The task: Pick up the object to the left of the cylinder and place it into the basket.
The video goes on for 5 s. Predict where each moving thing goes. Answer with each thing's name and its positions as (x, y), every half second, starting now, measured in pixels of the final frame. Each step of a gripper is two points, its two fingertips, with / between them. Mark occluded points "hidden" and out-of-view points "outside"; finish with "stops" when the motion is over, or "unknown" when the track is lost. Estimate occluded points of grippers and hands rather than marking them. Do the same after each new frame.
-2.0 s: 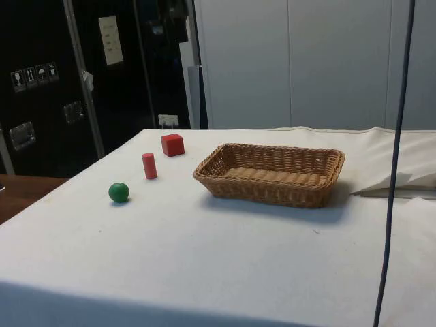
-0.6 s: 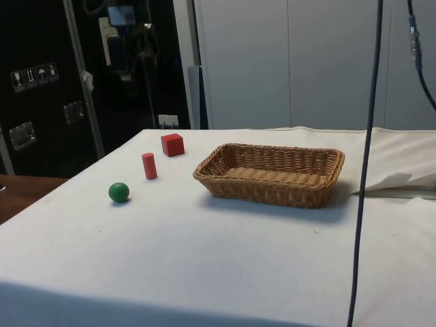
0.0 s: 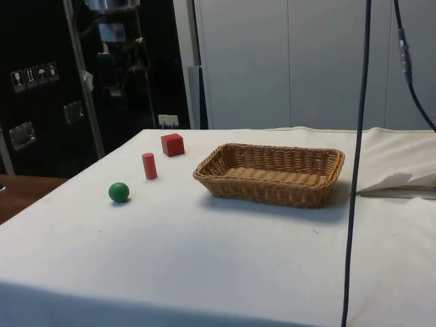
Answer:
green ball: (119, 192) (119, 192) (119, 192) (119, 192) (119, 192) (119, 192) (119, 192) (119, 192) (119, 192) (119, 190) (115, 181)
gripper: (121, 108)/(142, 95) (114, 123)/(135, 108) (108, 140)/(130, 124) (103, 157)/(125, 139) (102, 170)/(124, 152) (101, 183)/(123, 164) (104, 197)/(126, 178) (107, 202)/(129, 184) (109, 201)/(128, 185) (112, 199)/(125, 188) (108, 191)/(121, 179)

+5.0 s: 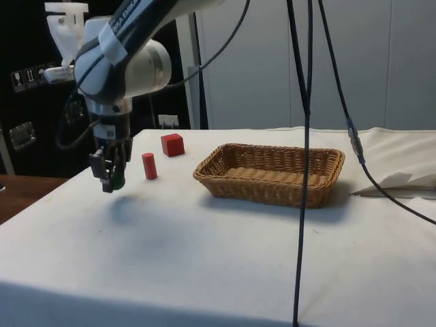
green ball: (115, 181) (111, 165) (116, 149) (130, 140) (143, 131) (159, 128) (177, 126) (198, 125) (218, 127) (238, 140) (252, 153)
gripper: (108, 191)/(121, 179) (104, 175)/(116, 164) (109, 159)/(122, 149) (122, 150)/(135, 140) (136, 141)/(147, 132) (153, 138)/(163, 129) (172, 137)/(181, 128) (194, 135)/(201, 127) (216, 137)/(220, 129) (236, 150)/(238, 140) (250, 163)/(252, 153)

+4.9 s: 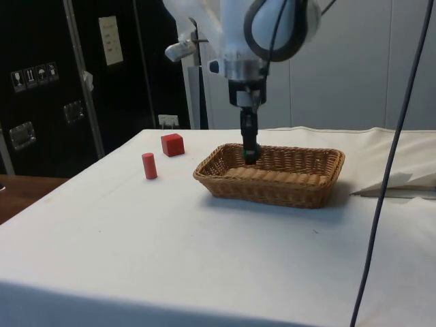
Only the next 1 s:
green ball: (251, 152) (253, 157) (255, 163)
gripper: (250, 162)/(252, 152) (251, 168)/(254, 157) (253, 173)/(255, 162)

